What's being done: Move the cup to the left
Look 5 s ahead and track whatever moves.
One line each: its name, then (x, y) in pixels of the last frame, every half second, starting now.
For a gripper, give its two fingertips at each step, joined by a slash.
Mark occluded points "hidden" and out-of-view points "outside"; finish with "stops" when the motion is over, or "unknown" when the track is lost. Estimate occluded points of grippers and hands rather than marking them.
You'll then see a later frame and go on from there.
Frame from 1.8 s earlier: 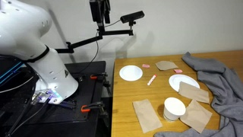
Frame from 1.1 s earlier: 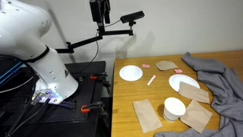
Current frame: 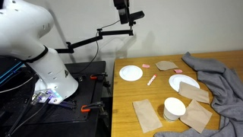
gripper: (126, 23)/(128, 19) (148, 32)/(142, 26) (170, 50)/(157, 41) (180, 68)/(165, 57) (178, 80)/(165, 68) (173, 89)/(162, 76) (170, 92)/(161, 78) (170, 96)/(159, 82) (172, 101)/(160, 87) (174, 103)/(161, 90) (172, 105)/(163, 95)

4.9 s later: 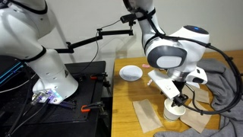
white paper cup: (174, 109) (174, 109) (172, 107) (170, 105) (171, 99) (171, 92) (167, 88) (165, 86) stops
gripper: (173, 105)/(162, 94) (169, 104)/(166, 100) (168, 103)/(167, 102) (164, 98)/(163, 98) (163, 92)/(163, 91) (163, 86)/(162, 86) (160, 83)/(159, 83) (157, 83)/(156, 82) (160, 81)/(159, 81) (159, 84)/(158, 84) (164, 83)/(154, 82)

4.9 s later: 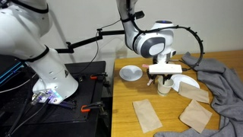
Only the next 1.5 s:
gripper: (163, 83)/(154, 83) (167, 77)/(151, 77) (163, 68)/(147, 67) (164, 55)/(146, 55)

